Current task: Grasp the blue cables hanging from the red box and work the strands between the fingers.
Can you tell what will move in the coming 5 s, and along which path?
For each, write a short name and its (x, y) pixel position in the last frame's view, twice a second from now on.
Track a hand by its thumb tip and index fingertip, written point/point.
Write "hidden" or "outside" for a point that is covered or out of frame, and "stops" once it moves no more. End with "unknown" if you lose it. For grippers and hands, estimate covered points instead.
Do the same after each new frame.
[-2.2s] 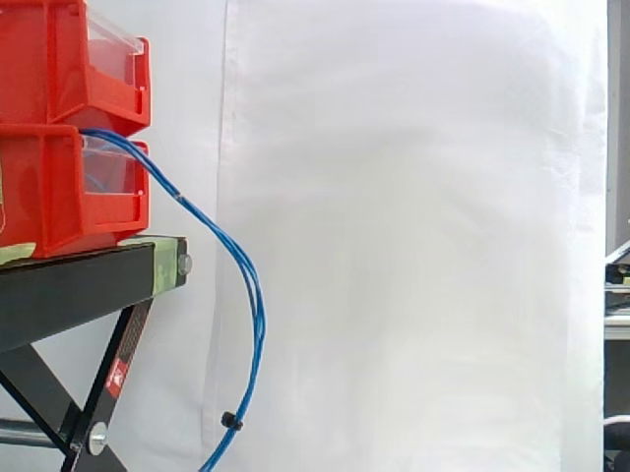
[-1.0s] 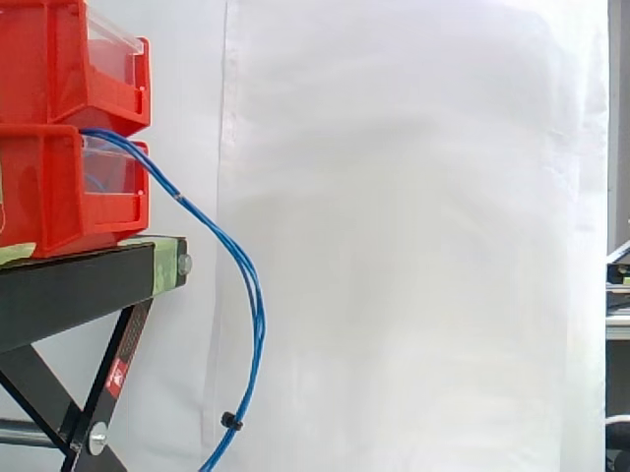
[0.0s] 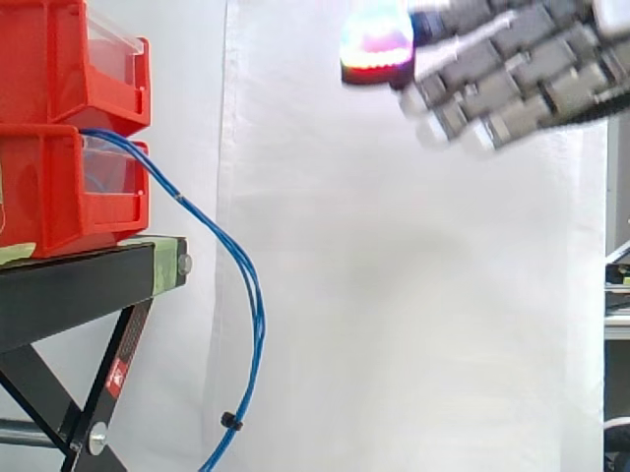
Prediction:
five-fingered robot hand: (477, 0)/(348, 47) (487, 0)/(355, 106) (491, 41)/(352, 202) (469, 82)/(333, 232) (460, 96)/(327, 241) (435, 121)/(310, 253) (401, 142)/(285, 260) (348, 176)/(241, 284) (315, 190)/(214, 294) (301, 180)/(203, 282) (278, 177)/(185, 276)

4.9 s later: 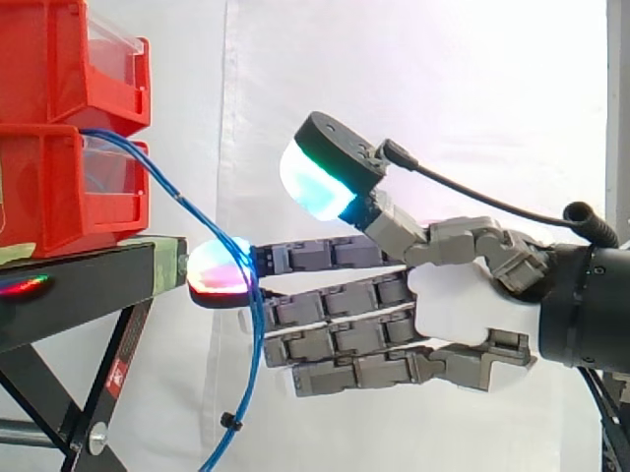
blue cable bundle: (246, 270) (246, 270) (246, 270) (245, 271) (243, 273) (242, 274) (240, 274) (238, 274) stops
five-fingered robot hand: (288, 169)/(193, 269) (236, 207)/(151, 303) (229, 232)/(144, 328) (226, 216)/(137, 317) (223, 182)/(128, 291) (220, 159)/(121, 274) (218, 154)/(119, 270) (216, 148)/(116, 265) (208, 134)/(105, 260) (204, 127)/(101, 254) (202, 127)/(101, 255)

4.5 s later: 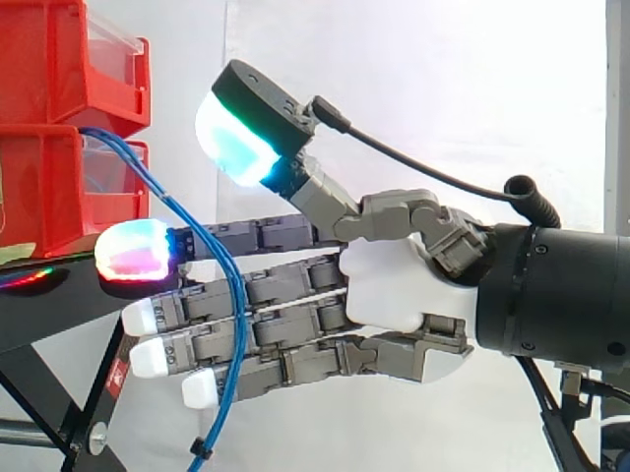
blue cable bundle: (233, 274) (234, 274) (239, 274) (251, 272) (269, 269) (298, 264) (295, 264) (294, 263) (300, 260) (300, 259) (294, 264)
five-fingered robot hand: (204, 127)/(101, 254) (202, 127)/(101, 255) (201, 128)/(100, 256) (200, 127)/(99, 256) (199, 127)/(97, 256) (198, 128)/(96, 255) (198, 127)/(96, 259) (197, 125)/(95, 267) (195, 120)/(91, 270) (189, 121)/(80, 285) (174, 148)/(79, 313)

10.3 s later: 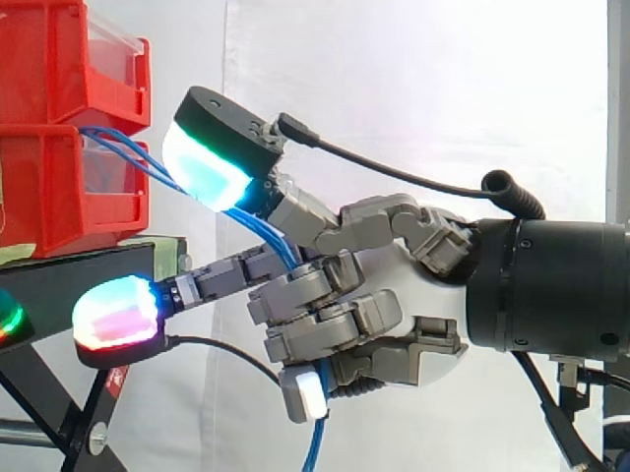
blue cable bundle: (293, 266) (293, 266) (293, 266) (293, 266) (293, 266) (293, 266) (293, 266) (293, 266) (287, 265) (281, 264) (308, 243)
five-fingered robot hand: (170, 155)/(80, 319) (171, 155)/(81, 318) (171, 155)/(81, 318) (172, 155)/(81, 318) (172, 155)/(82, 318) (172, 155)/(82, 318) (172, 156)/(83, 318) (170, 155)/(83, 318) (161, 138)/(79, 292) (152, 120)/(76, 267) (158, 76)/(85, 221)

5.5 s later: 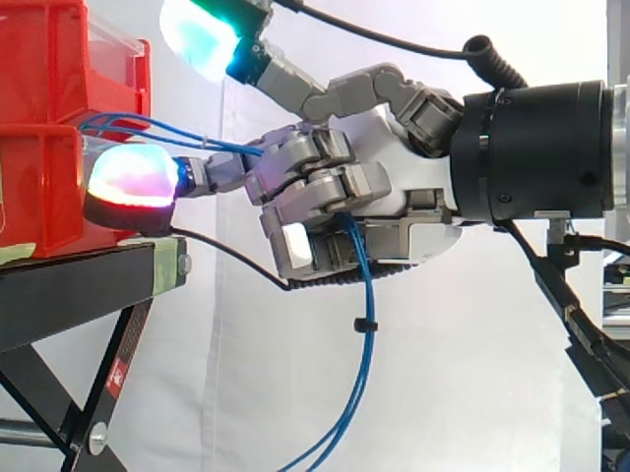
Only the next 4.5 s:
blue cable bundle: (343, 218) (365, 178) (380, 175) (403, 181) (426, 162) (432, 150) (432, 141) (432, 130) (432, 127) (426, 110)
five-fingered robot hand: (168, 25)/(98, 171) (187, 7)/(118, 114) (201, 9)/(135, 109) (245, 16)/(184, 114) (277, 7)/(220, 97) (279, 8)/(234, 85) (275, 13)/(244, 76) (270, 13)/(248, 64) (266, 14)/(246, 60) (260, 3)/(237, 43)

